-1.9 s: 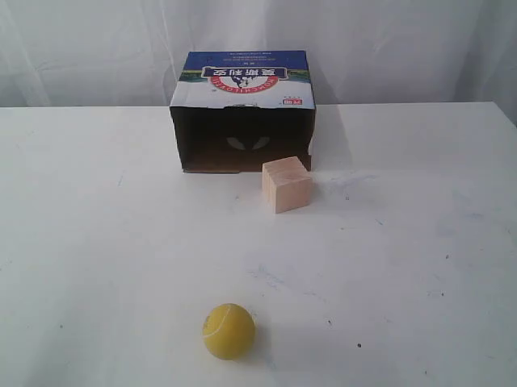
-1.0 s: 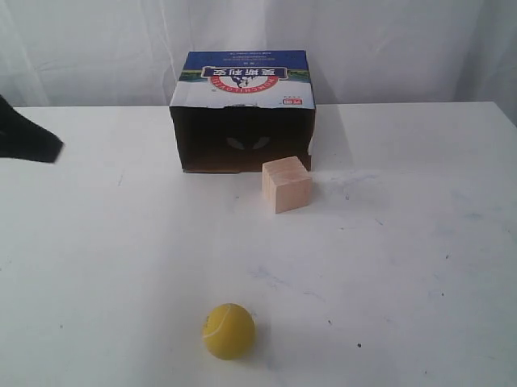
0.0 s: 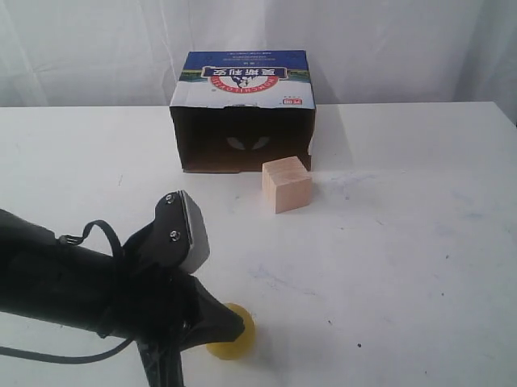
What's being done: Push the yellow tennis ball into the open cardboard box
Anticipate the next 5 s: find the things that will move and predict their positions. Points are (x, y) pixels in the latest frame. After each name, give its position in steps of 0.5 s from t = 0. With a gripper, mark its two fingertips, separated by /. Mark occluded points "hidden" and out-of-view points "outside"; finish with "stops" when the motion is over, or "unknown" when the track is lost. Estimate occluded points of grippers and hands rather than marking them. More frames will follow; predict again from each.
yellow tennis ball: (229, 331) (237, 318) (243, 304) (240, 285) (240, 264) (241, 236) (239, 206) (215, 167) (198, 153) (198, 154) (205, 141)
robot's left gripper: (224, 289)/(226, 292) (223, 302)/(225, 306) (244, 243)/(245, 246) (250, 195)/(252, 198) (260, 204)/(261, 207) (248, 234)/(250, 237) (251, 195)/(253, 197) (214, 122)/(216, 123) (148, 147)/(151, 148) (192, 149)/(194, 150) (201, 120)/(202, 121)

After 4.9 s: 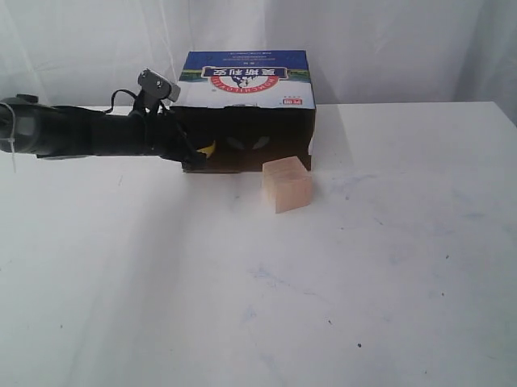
yellow tennis ball: (200, 144) (227, 128) (252, 112) (269, 106) (277, 108) (274, 108) (268, 108) (262, 110) (257, 112) (248, 110) (232, 108)
robot's left gripper: (200, 114)/(202, 115) (190, 159)/(191, 160) (75, 86)/(78, 87) outside outside outside outside outside outside outside outside

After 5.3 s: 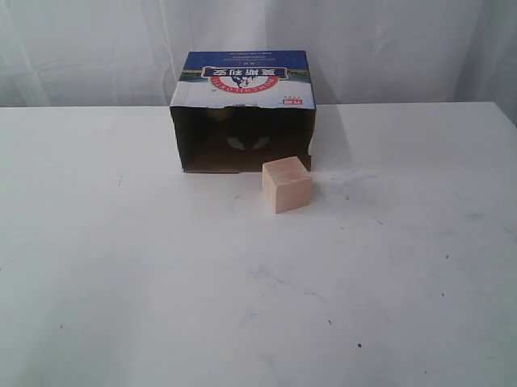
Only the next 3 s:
yellow tennis ball: (219, 107) (214, 107) (224, 107) (228, 111) (227, 116) (217, 118) (208, 117)

